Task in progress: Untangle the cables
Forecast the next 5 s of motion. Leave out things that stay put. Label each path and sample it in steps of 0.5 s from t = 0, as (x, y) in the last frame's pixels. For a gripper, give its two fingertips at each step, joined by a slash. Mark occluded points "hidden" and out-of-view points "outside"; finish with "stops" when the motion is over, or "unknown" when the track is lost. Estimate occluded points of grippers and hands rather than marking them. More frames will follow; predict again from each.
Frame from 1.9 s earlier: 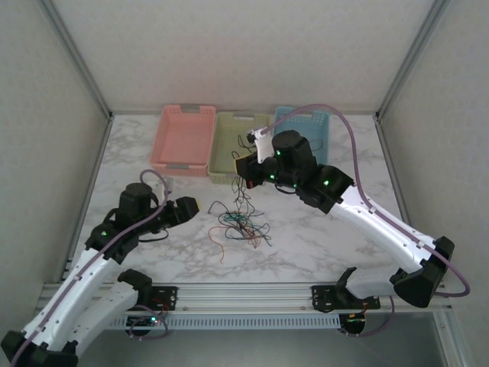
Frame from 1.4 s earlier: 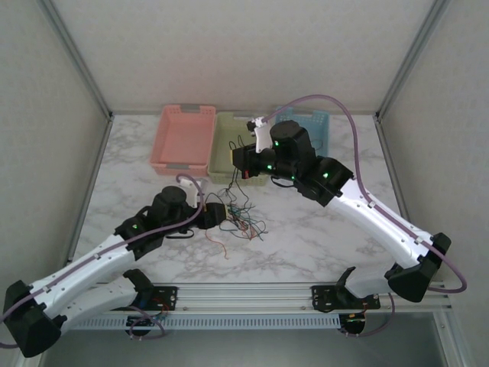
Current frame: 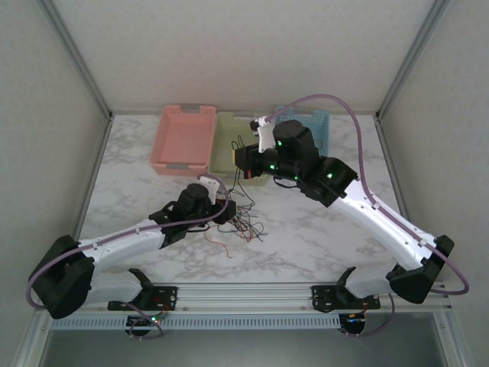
black cable: (239, 174) (242, 160) (250, 147) (266, 136) (244, 130) (244, 135) (244, 140) (242, 147) (241, 153) stops
black cable: (233, 213) (222, 214) (212, 214) (202, 208) (199, 208) (199, 208) (199, 208) (198, 206) (197, 204) (196, 203) (193, 202)
black cable: (245, 223) (238, 226) (230, 229) (222, 229) (218, 229) (217, 230) (216, 230) stops
black cable: (241, 220) (233, 223) (224, 225) (217, 225) (215, 225) (214, 225) (213, 226) stops
teal cable: (240, 216) (231, 217) (221, 217) (214, 215) (209, 215) stops
teal cable: (243, 223) (233, 224) (224, 224) (217, 222) (213, 222) (212, 222) stops
orange cable: (231, 232) (224, 234) (216, 235) (209, 235) (205, 234) stops
robot's left gripper: (227, 202)/(234, 203) (222, 203)/(222, 203) (197, 204)/(197, 204) (182, 203)/(182, 203) (179, 203)/(179, 203) (179, 203)/(179, 203) (180, 204)/(180, 204) (181, 203)/(181, 203) (186, 199)/(186, 199) stops
robot's right gripper: (232, 153)/(233, 153) (245, 147)/(245, 147) (275, 121)/(275, 121) (278, 120)/(278, 120) (250, 103)/(250, 103) (247, 102)/(247, 102) (242, 123)/(247, 123) (237, 137)/(249, 134) (240, 200)/(249, 196) (224, 216)/(233, 213) (217, 216)/(222, 215)

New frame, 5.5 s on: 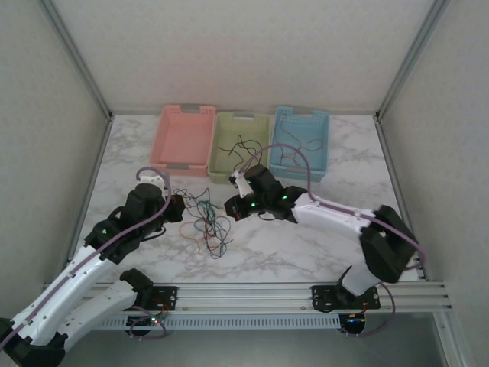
black cable: (191, 202) (174, 195) (171, 196) (194, 202) (203, 206) (207, 205) (216, 216) stops
black cable: (214, 232) (239, 211) (261, 221) stops
black cable: (210, 227) (240, 189) (258, 197) (243, 201) (250, 205) (251, 206) (251, 206) (251, 204) (250, 203) (248, 200) (246, 200)
teal cable: (206, 214) (240, 166) (255, 168) (248, 174) (251, 181) (252, 186) (253, 188) (250, 182) (248, 175) (245, 167) (243, 161)
teal cable: (209, 222) (248, 181) (265, 185) (257, 190) (260, 195) (260, 197) (260, 197) (259, 194) (259, 188) (258, 182) (257, 176)
orange cable: (204, 233) (240, 195) (259, 201) (246, 203) (253, 209) (254, 210) (254, 210) (252, 208) (253, 208) (256, 207) (258, 205)
robot's left gripper: (178, 198)/(178, 198) (159, 197)/(160, 197) (164, 192)/(165, 192) (194, 193)/(195, 193) (200, 194)/(200, 194) (199, 194)/(199, 194) (187, 206)/(203, 205) (199, 204)/(214, 203) (221, 192)/(238, 198) (228, 176)/(245, 189) (241, 174)/(255, 191)
robot's right gripper: (223, 209)/(223, 209) (265, 168)/(265, 168) (271, 176)/(271, 176) (266, 184)/(266, 184) (269, 190)/(270, 190) (271, 194)/(271, 194) (270, 196)/(270, 196) (270, 192)/(270, 192) (270, 169)/(270, 169) (268, 172)/(268, 172) (266, 172)/(266, 172)

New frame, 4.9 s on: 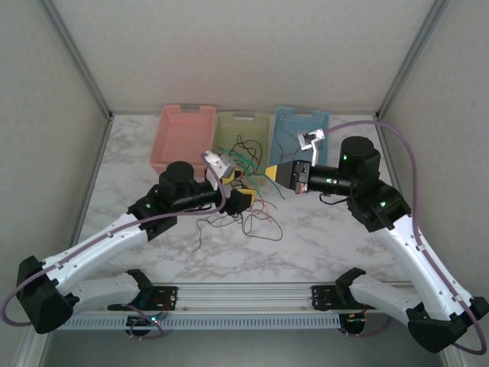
black cable: (246, 199) (247, 202) (245, 204) (225, 203) (199, 206) (183, 206) (171, 205) (170, 206) (173, 207) (185, 209) (197, 212)
teal cable: (243, 161) (243, 160) (243, 160) (249, 158) (276, 149) (248, 145) (210, 128) (185, 127) (193, 136) stops
teal cable: (258, 177) (252, 172) (248, 172) (237, 175) (201, 176) (184, 178) (173, 180) (172, 181) (174, 182) (186, 183) (198, 184)
orange cable: (258, 206) (260, 202) (256, 199) (234, 197) (203, 198) (187, 201) (176, 203) (175, 204) (178, 204) (189, 205) (199, 205)
robot's left gripper: (239, 172)/(254, 189) (243, 171)/(253, 183) (241, 178)/(241, 179) (219, 178)/(219, 178) (188, 187)/(188, 187) (174, 192)/(174, 192) (160, 195)/(161, 195) (160, 196)/(160, 196) (161, 197)/(161, 197) (171, 198)/(171, 198) (187, 196)/(187, 196)
robot's right gripper: (266, 172)/(266, 172) (266, 171)/(266, 171) (266, 171)/(266, 171) (272, 167)/(272, 167) (289, 160)/(289, 160) (280, 148)/(280, 148) (217, 125)/(217, 125) (193, 117)/(193, 117) (184, 119)/(199, 123) (190, 117)/(205, 115) (231, 147)/(243, 142)

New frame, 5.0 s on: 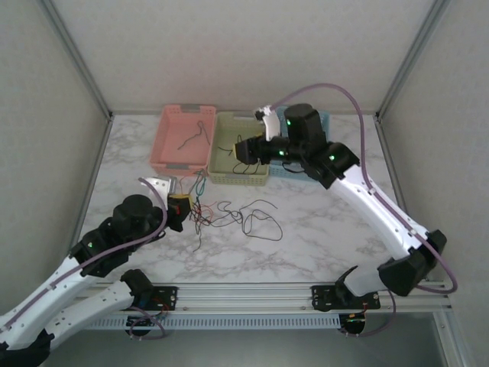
black cable: (197, 212) (202, 208) (200, 207) (209, 204) (213, 204) (216, 203) (212, 197) (211, 195) (213, 195) (210, 194) (200, 196)
teal cable: (198, 184) (205, 181) (203, 179) (209, 176) (213, 174) (209, 170) (204, 163) (204, 159) (206, 158) (217, 154) (250, 135)
orange cable: (199, 205) (204, 202) (202, 202) (210, 202) (213, 210) (219, 215) (217, 206) (217, 201) (221, 203) (218, 205) (205, 210)
robot's left gripper: (187, 196)/(187, 196) (192, 192)/(192, 192) (190, 190)/(190, 190) (184, 191)/(188, 191) (176, 193)/(186, 194) (185, 198)/(204, 201) (198, 196)/(217, 201) (206, 197)/(216, 200) (208, 196)/(212, 197) (204, 196)/(204, 196) (192, 198)/(192, 198)
robot's right gripper: (232, 148)/(243, 143) (220, 178)/(230, 178) (205, 183)/(213, 184) (213, 183)/(214, 183) (222, 184)/(222, 184) (219, 182)/(219, 182) (214, 176)/(214, 176) (215, 172)/(215, 172) (216, 173)/(216, 173) (227, 170)/(227, 170) (274, 141)/(274, 141)

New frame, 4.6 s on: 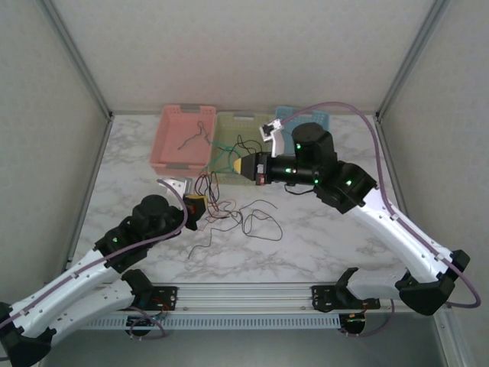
black cable: (209, 194) (198, 197) (191, 197) (184, 197) (183, 198) (187, 198) (196, 199) (217, 201) (225, 200) stops
teal cable: (221, 153) (258, 131) (239, 125) (207, 123) (186, 128) (183, 137) (179, 141) stops
orange cable: (217, 205) (202, 211) (194, 214) (188, 216) (187, 217) (190, 217) (199, 218) (217, 216) (222, 214) stops
robot's left gripper: (202, 196)/(202, 196) (191, 199)/(191, 199) (182, 201)/(182, 201) (175, 202)/(175, 202) (177, 201)/(177, 201) (176, 201)/(176, 201) (189, 202)/(189, 202) (210, 201)/(210, 201) (216, 199)/(216, 199) stops
robot's right gripper: (235, 165)/(235, 165) (279, 139)/(279, 139) (268, 138)/(268, 138) (221, 127)/(221, 127) (195, 122)/(195, 122) (189, 133)/(200, 138) (210, 121)/(222, 122) (252, 180)/(259, 176) (240, 197)/(245, 191) (232, 200)/(237, 195) (231, 195)/(233, 193)

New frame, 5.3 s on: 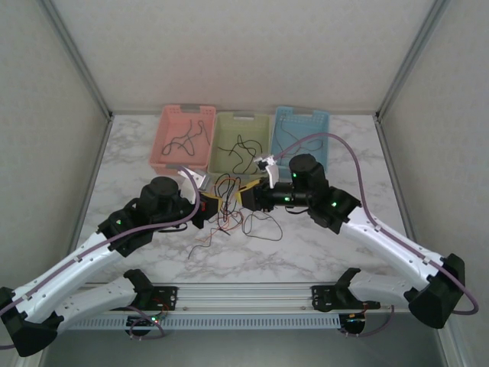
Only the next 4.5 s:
black cable: (227, 200) (227, 201) (228, 201) (228, 201) (227, 202) (234, 208) (239, 211) stops
orange cable: (224, 215) (224, 215) (225, 215) (225, 214) (228, 209) (233, 198) (240, 183) (246, 171) stops
robot's left gripper: (218, 199)/(218, 199) (218, 199)/(219, 199) (219, 200)/(219, 200) (220, 200)/(220, 200) (220, 199)/(220, 199) (204, 196)/(220, 201) (202, 202)/(219, 207) (203, 203)/(219, 208) (223, 198)/(238, 205) (230, 189)/(242, 197)
robot's right gripper: (235, 196)/(239, 191) (236, 192)/(242, 184) (233, 192)/(240, 185) (234, 190)/(239, 185) (237, 188)/(237, 188) (244, 184)/(244, 184) (251, 166)/(251, 166) (259, 152)/(259, 152) (255, 152)/(255, 152) (253, 155)/(253, 155)

